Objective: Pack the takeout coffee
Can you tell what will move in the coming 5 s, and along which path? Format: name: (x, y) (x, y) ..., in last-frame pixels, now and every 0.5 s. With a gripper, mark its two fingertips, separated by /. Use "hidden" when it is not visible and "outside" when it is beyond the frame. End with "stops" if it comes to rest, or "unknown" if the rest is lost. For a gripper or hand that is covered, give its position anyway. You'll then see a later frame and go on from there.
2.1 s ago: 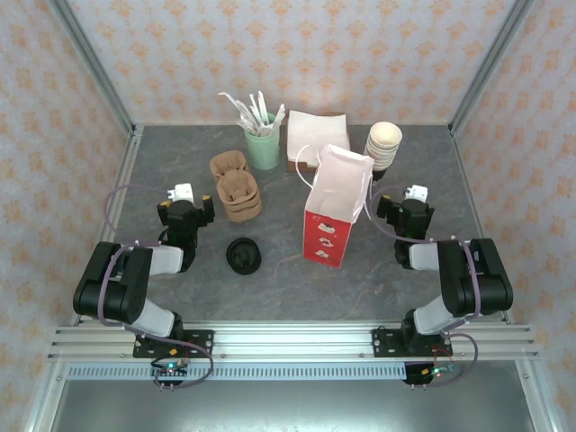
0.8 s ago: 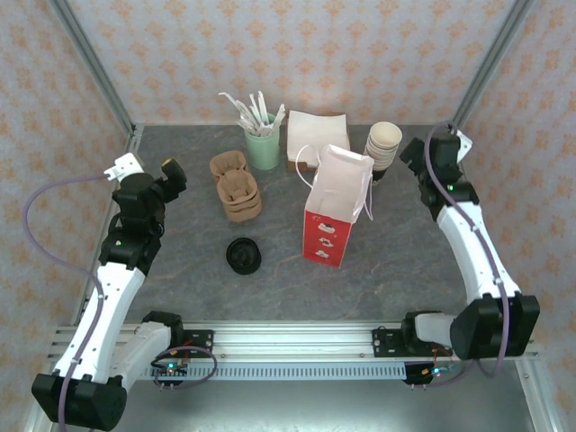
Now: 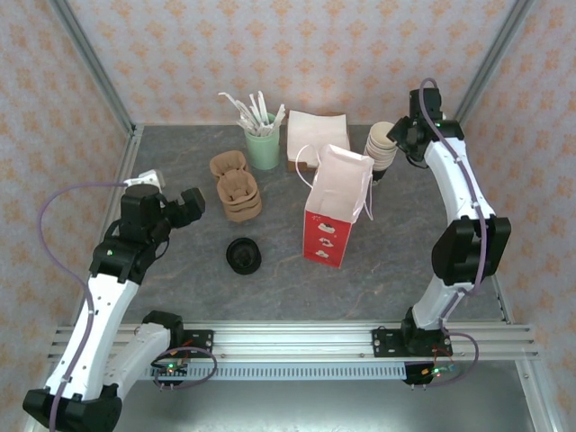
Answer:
red and white paper bag: (336, 205) (336, 205) (336, 205) (336, 205) (336, 205) (337, 205) (344, 205) (355, 203) (373, 198) (380, 193) (380, 193)
green paper cup: (383, 143) (383, 143) (383, 143) (380, 139) (392, 125) (414, 117) (411, 141) (409, 161) (406, 171) (395, 182) (346, 207)
robot's left gripper: (160, 206)/(194, 194) (159, 209)/(193, 198) (159, 210)/(193, 200) (158, 212)/(193, 202) (167, 207)/(199, 200) (226, 216)/(252, 221) (264, 217)/(284, 221) (305, 224)/(323, 227) (335, 221)/(354, 225) (340, 221)/(362, 227) (240, 216)/(267, 215)
robot's right gripper: (397, 136)/(411, 147) (396, 139)/(404, 145) (394, 138)/(400, 143) (396, 137)/(396, 137) (410, 123)/(410, 123) (443, 121)/(443, 121) (449, 154)/(449, 154) (437, 168)/(437, 168) (435, 174)/(435, 174) (427, 186)/(427, 186) (378, 206)/(378, 206)

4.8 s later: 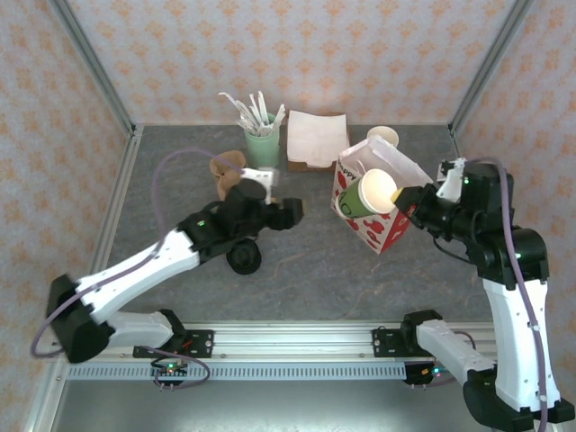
green paper cup: (367, 195) (315, 224) (301, 228) (295, 228) stops
black plastic cup lid: (243, 255) (243, 255) (243, 255) (243, 255) (243, 255) (245, 254) (244, 244) (251, 235) (257, 231) stops
robot's left gripper: (276, 202)/(301, 204) (215, 247)/(242, 243) (214, 260)/(231, 255) (221, 259)/(232, 256) (226, 255)/(232, 254) (227, 255)/(232, 254) (229, 248)/(233, 248) (236, 234)/(240, 233) (243, 232)/(247, 231) stops
robot's right gripper: (395, 197)/(395, 197) (338, 219)/(338, 219) (321, 224)/(321, 224) (314, 224)/(314, 224) (308, 225)/(316, 226) (308, 214)/(320, 217) (305, 216)/(316, 219) (278, 219)/(289, 222) (275, 223)/(285, 225) (274, 224)/(283, 227) (273, 229)/(279, 230)

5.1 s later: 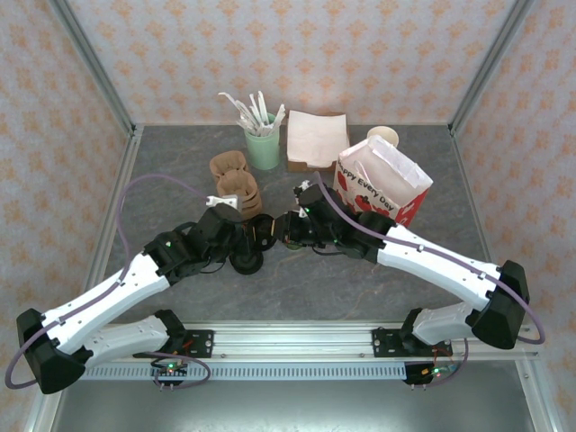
black plastic cup lid: (260, 231) (273, 231) (286, 230) (296, 230) (298, 230) (300, 231) (294, 219) (289, 207) (289, 210) (291, 216) (292, 222)
robot's left gripper: (247, 232)/(250, 232) (236, 220)/(258, 226) (259, 225)/(275, 249) (277, 226)/(287, 246) (281, 232)/(285, 242) (286, 240)/(287, 241) (283, 227)/(284, 227) (280, 215)/(280, 215) (285, 225)/(286, 225) (285, 231)/(285, 231) (283, 231)/(288, 229)
robot's right gripper: (274, 229)/(278, 230) (286, 230)/(286, 230) (313, 221)/(313, 221) (315, 227)/(315, 227) (314, 228)/(314, 228) (314, 225)/(317, 227) (331, 208)/(344, 216) (326, 221)/(338, 228) (314, 224)/(324, 230) (311, 223)/(322, 229) (310, 220)/(321, 227)

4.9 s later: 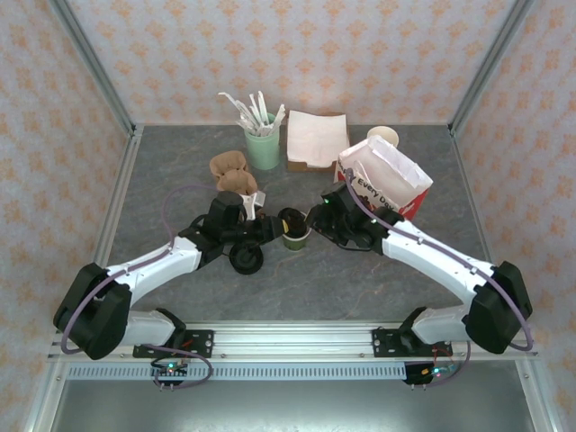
robot's left gripper: (284, 230)/(288, 228) (281, 233)/(288, 230) (276, 234)/(287, 231) (278, 233)/(290, 231) (279, 233)/(293, 232) (275, 214)/(290, 213) (280, 222)/(293, 221) (282, 223)/(294, 223) (282, 222)/(295, 222) (276, 220)/(291, 220) (226, 190)/(244, 185)
robot's right gripper: (311, 219)/(322, 226) (307, 217)/(318, 224) (307, 218)/(319, 225) (306, 218)/(319, 225) (308, 217)/(320, 223) (310, 220)/(320, 226) (312, 222)/(322, 228) (311, 225)/(320, 229) (311, 223)/(319, 228) (309, 222)/(320, 228) (300, 206)/(313, 212)

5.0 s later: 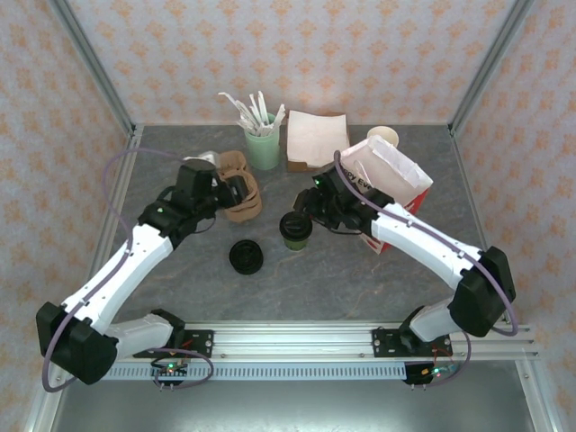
brown pulp cup carrier: (233, 177) (233, 177) (233, 177) (235, 177) (242, 172) (252, 164) (262, 156) (277, 160) (288, 164) (291, 165) (301, 171)
robot's left gripper: (225, 189)/(242, 184) (210, 193)/(222, 185) (216, 192)/(226, 185) (219, 188)/(228, 182) (224, 186)/(227, 184) (225, 171)/(226, 171) (240, 168)/(240, 168) (254, 177)/(254, 177) (263, 179)/(263, 179) (267, 181)/(267, 181) (251, 166)/(268, 178)
robot's right gripper: (300, 205)/(313, 212) (297, 201)/(309, 207) (297, 200)/(309, 207) (297, 198)/(309, 205) (298, 196)/(311, 203) (299, 188)/(309, 194) (313, 180)/(321, 184) (311, 195)/(315, 195) (309, 197)/(311, 196) (308, 197)/(309, 197) (319, 198)/(319, 198)

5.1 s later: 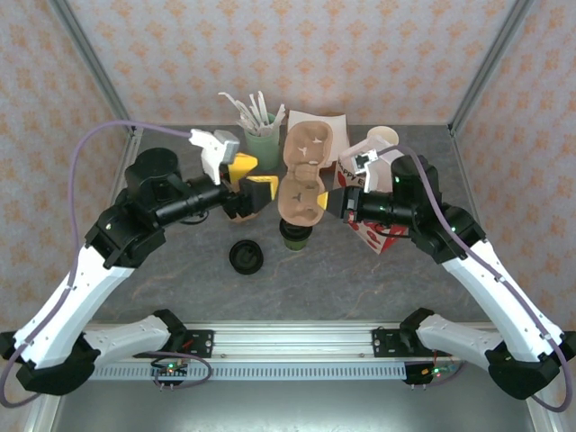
brown pulp cup carrier: (304, 173) (300, 190) (296, 207) (294, 211) (294, 206) (294, 203) (293, 204) (293, 207) stops
robot's left gripper: (257, 162)/(276, 179) (286, 185)/(295, 213) (291, 205)/(295, 226) (292, 203)/(297, 223) (295, 204)/(299, 218) (290, 195)/(296, 208) (289, 197)/(295, 209) (288, 199)/(294, 211) stops
robot's right gripper: (320, 200)/(320, 200) (321, 227)/(321, 227) (314, 233)/(314, 233) (314, 234)/(314, 234) (317, 228)/(323, 227) (386, 187)/(403, 190) (415, 167)/(435, 174) (398, 160)/(421, 165) (394, 155)/(419, 160) (396, 143)/(424, 147) (392, 154)/(412, 156)

